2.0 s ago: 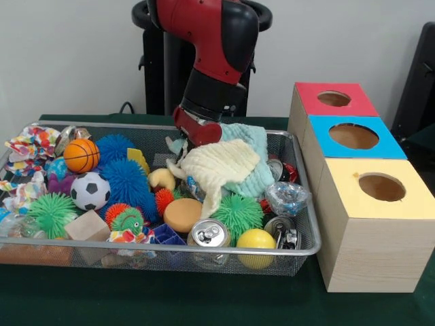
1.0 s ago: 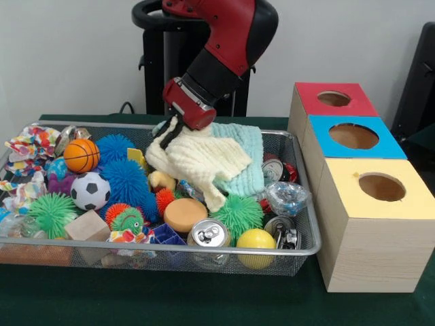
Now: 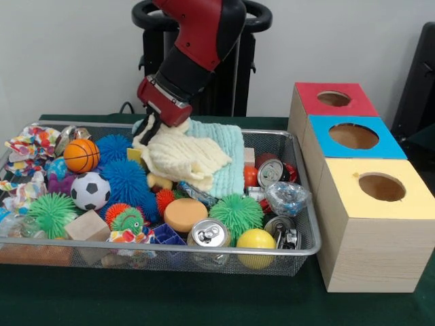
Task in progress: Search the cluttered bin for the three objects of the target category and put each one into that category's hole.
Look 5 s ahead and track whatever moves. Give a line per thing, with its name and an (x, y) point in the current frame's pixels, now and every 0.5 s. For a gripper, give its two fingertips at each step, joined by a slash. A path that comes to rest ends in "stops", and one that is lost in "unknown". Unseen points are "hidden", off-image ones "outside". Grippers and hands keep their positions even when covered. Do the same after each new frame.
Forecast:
cream muslin cloth: (181, 153) (179, 151) (181, 150) (196, 154) (217, 155) (236, 151) (249, 148) stops
light blue muslin cloth: (204, 153) (202, 151) (203, 152) (213, 154) (234, 154) (248, 154) (254, 153) stops
gripper: (135, 138)/(135, 138) (134, 144)/(134, 144) (139, 140)/(139, 140) (159, 143)/(159, 143) (207, 142)/(207, 142) (237, 144)/(237, 144) (258, 146)/(258, 146) stops

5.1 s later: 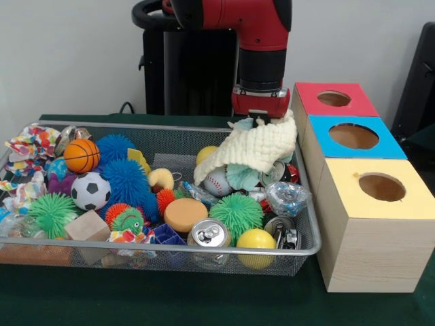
gripper: (258, 146)/(258, 146) (257, 146)/(257, 146) (260, 145)/(240, 143) (257, 145)/(237, 142) (258, 127)/(237, 123) (248, 111)/(227, 106) (244, 115)/(222, 111) (225, 136)/(204, 132) (199, 148)/(179, 143) (180, 155)/(160, 149) (185, 169)/(165, 164)

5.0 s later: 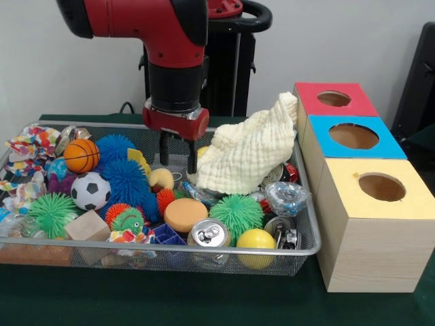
gripper: (186, 170)/(166, 165) (189, 181)/(168, 176) (192, 181)/(170, 177) (189, 175)/(167, 171) (176, 173)/(153, 168) (170, 173)/(147, 168) (176, 176)/(154, 172) (173, 181)/(151, 178) (166, 184)/(144, 181) (164, 185)/(142, 183) (145, 184)/(143, 183)

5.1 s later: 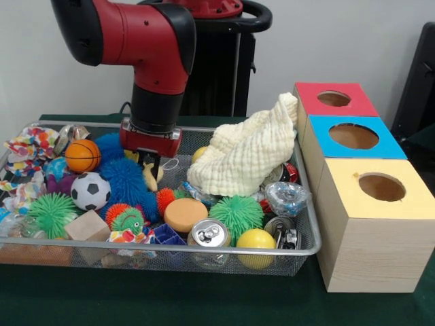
small yellow plush toy: (152, 176) (156, 167) (171, 126) (209, 98) (270, 82) (293, 79) (288, 77) (292, 74) (302, 70) (312, 70) (315, 73)
gripper: (144, 184)/(142, 183) (147, 177)/(145, 177) (166, 135)/(163, 134) (202, 104)/(199, 104) (267, 84)/(264, 84) (290, 82)/(288, 82) (282, 79)/(280, 79) (286, 77)/(284, 77) (296, 73)/(294, 73) (308, 72)/(306, 72) (312, 78)/(309, 78)

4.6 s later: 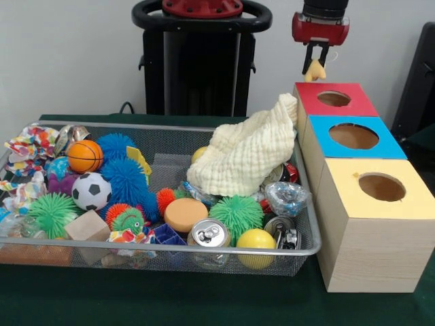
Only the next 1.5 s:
gripper: (310, 74)/(308, 74) (311, 79)/(309, 78) (308, 78)/(306, 77) (303, 68)/(301, 68)

